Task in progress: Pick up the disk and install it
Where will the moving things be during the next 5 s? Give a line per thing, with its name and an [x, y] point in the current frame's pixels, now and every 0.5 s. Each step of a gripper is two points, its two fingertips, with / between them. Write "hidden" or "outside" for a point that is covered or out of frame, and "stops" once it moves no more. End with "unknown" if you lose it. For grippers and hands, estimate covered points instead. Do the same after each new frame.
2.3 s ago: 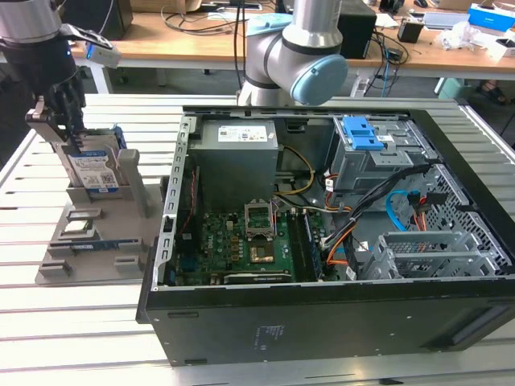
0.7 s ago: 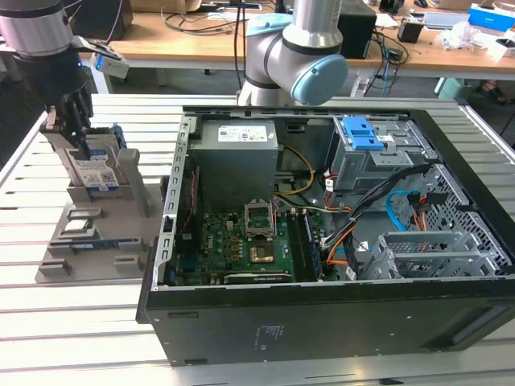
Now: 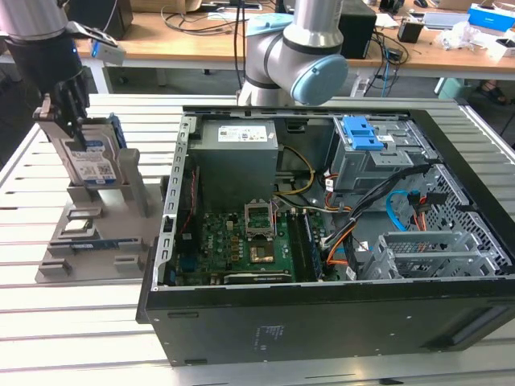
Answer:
hard disk in blue caddy: [90, 154] [87, 149] [85, 143] [82, 137] [79, 129] [76, 122] [73, 113] [70, 105] [67, 98] [65, 91] [62, 83]
black robot gripper: [78, 150]/[80, 142] [75, 145]/[78, 136] [72, 138]/[75, 130] [69, 131]/[72, 123] [65, 123]/[68, 115] [63, 116]/[66, 108] [58, 106]/[62, 99] [54, 97]/[58, 90] [51, 90]/[55, 83] [47, 82]/[51, 75] [43, 74]/[48, 67]

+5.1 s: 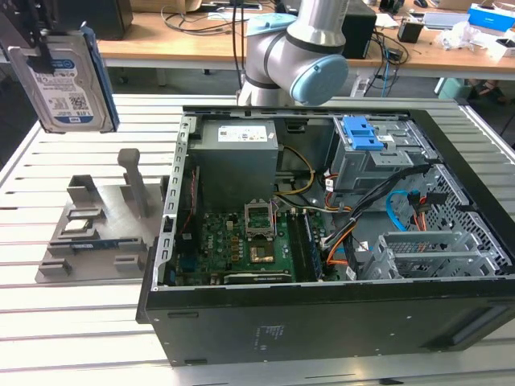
hard disk in blue caddy: [62, 82] [59, 72] [56, 63] [53, 53] [50, 44] [47, 37] [49, 37] [57, 37] [69, 37] [83, 37] [97, 37]
black robot gripper: [43, 72]/[47, 66] [38, 61]/[43, 55] [33, 51]/[38, 45] [28, 40]/[34, 34] [24, 29]/[29, 24] [20, 21]/[26, 16] [22, 21]/[28, 16] [31, 21]/[37, 16] [45, 22]/[50, 17] [61, 22]/[65, 17] [77, 22]/[81, 18]

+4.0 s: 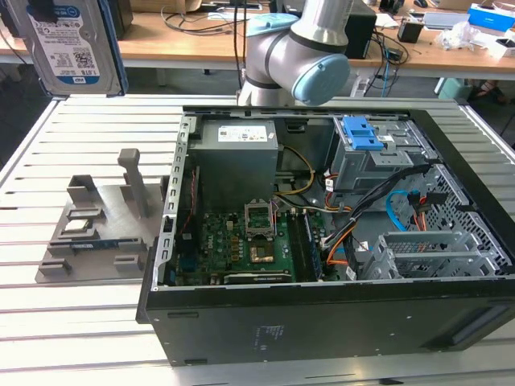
hard disk in blue caddy: [69, 37] [83, 37] [97, 37] [110, 38] [124, 38] [143, 38] [163, 39] [178, 39] [197, 39] [219, 39] [242, 40]
black robot gripper: [45, 22]/[50, 17] [61, 22]/[65, 17] [77, 22]/[81, 18] [92, 23]/[96, 18] [108, 23]/[111, 18] [129, 24]/[132, 19] [150, 24]/[153, 20] [167, 25]/[168, 20] [188, 25]/[189, 21] [211, 26]/[212, 21] [235, 26]/[235, 21]

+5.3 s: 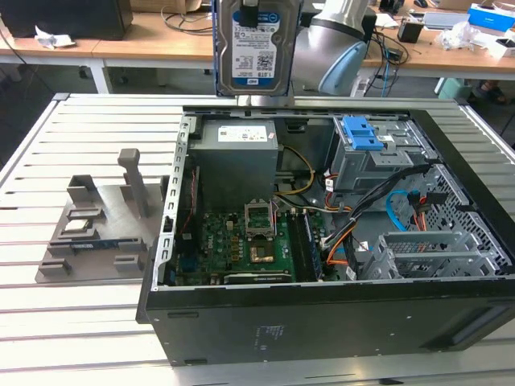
hard disk in blue caddy: [256, 40] [277, 41] [299, 41] [324, 42] [344, 42] [348, 45] [353, 48] [357, 54] [362, 60] [366, 66] [369, 70]
black robot gripper: [249, 27]/[249, 22] [272, 27]/[272, 22] [297, 28]/[296, 23] [323, 29]/[322, 24] [345, 30]/[343, 25] [349, 33]/[346, 27] [353, 36]/[350, 30] [357, 42]/[354, 36] [361, 49]/[358, 43] [365, 54]/[361, 48] [368, 60]/[365, 53]

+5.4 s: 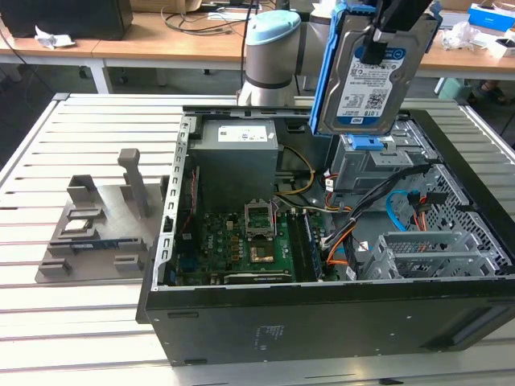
hard disk in blue caddy: [371, 74] [376, 82] [382, 90] [388, 99] [398, 112] [410, 128] [422, 145] [434, 161] [446, 171] [456, 171] [467, 171]
black robot gripper: [370, 64]/[367, 56] [376, 73]/[372, 65] [381, 82]/[378, 74] [388, 92]/[384, 84] [400, 108]/[396, 98] [417, 126]/[412, 115] [434, 144]/[428, 132] [450, 163]/[444, 150] [465, 174]/[458, 160] [476, 174]/[469, 160] [487, 174]/[480, 161]

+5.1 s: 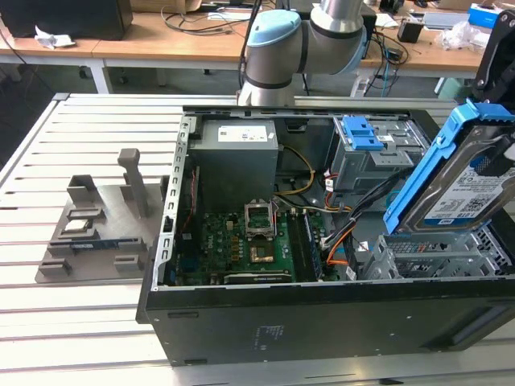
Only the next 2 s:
hard disk in blue caddy: [469, 171] [483, 179] [485, 180] [485, 182] [483, 185]
black robot gripper: [489, 175]/[482, 161] [504, 183]/[496, 169] [507, 184]/[499, 170] [506, 185]/[498, 172] [504, 188]/[496, 175]

